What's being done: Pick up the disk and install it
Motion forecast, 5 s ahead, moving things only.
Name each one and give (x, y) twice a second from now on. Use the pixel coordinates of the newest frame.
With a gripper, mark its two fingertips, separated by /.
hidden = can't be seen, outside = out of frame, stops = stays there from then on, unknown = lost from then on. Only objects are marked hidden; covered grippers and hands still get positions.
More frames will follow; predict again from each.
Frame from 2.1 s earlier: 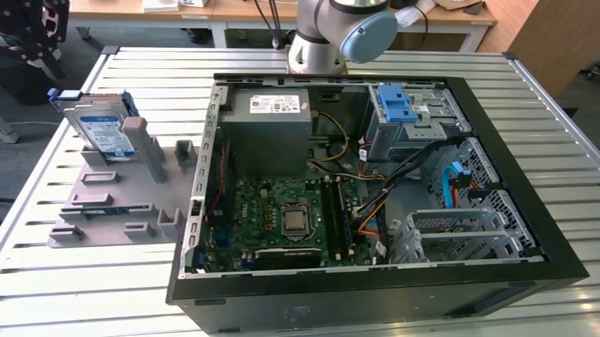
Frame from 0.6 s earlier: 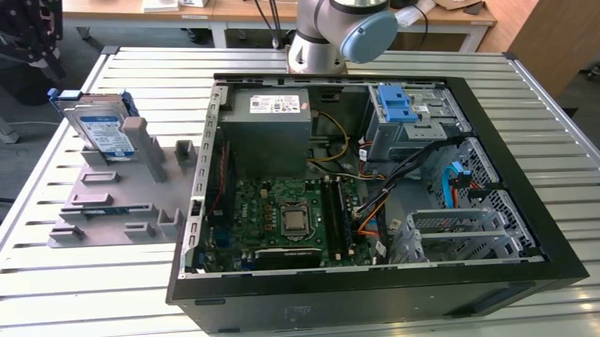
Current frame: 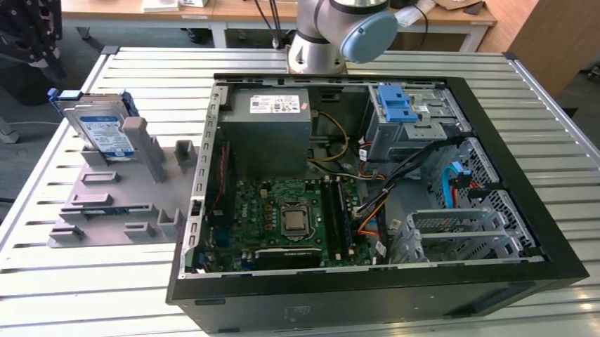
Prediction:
gripper: (60, 80)/(59, 81) (64, 77)/(55, 85) (68, 73)/(51, 88) (71, 72)/(50, 93) (72, 76)/(53, 97) (73, 77)/(55, 98) (73, 80)/(55, 101) (74, 83)/(56, 104) (74, 87)/(59, 108) (75, 89)/(60, 110) (77, 91)/(63, 112)

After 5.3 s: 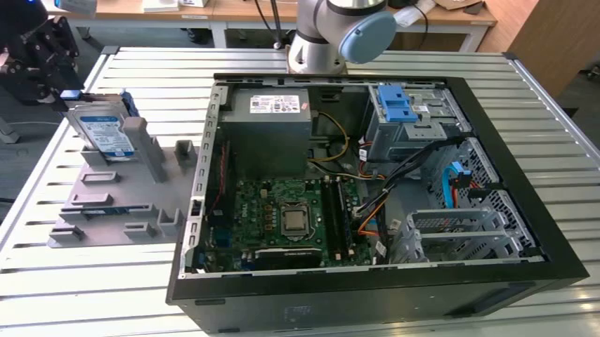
gripper: (78, 93)/(63, 113) (81, 96)/(66, 117) (80, 99)/(68, 116) (80, 100)/(68, 116) (80, 102)/(70, 116) (80, 102)/(70, 116) (82, 101)/(70, 117) stops

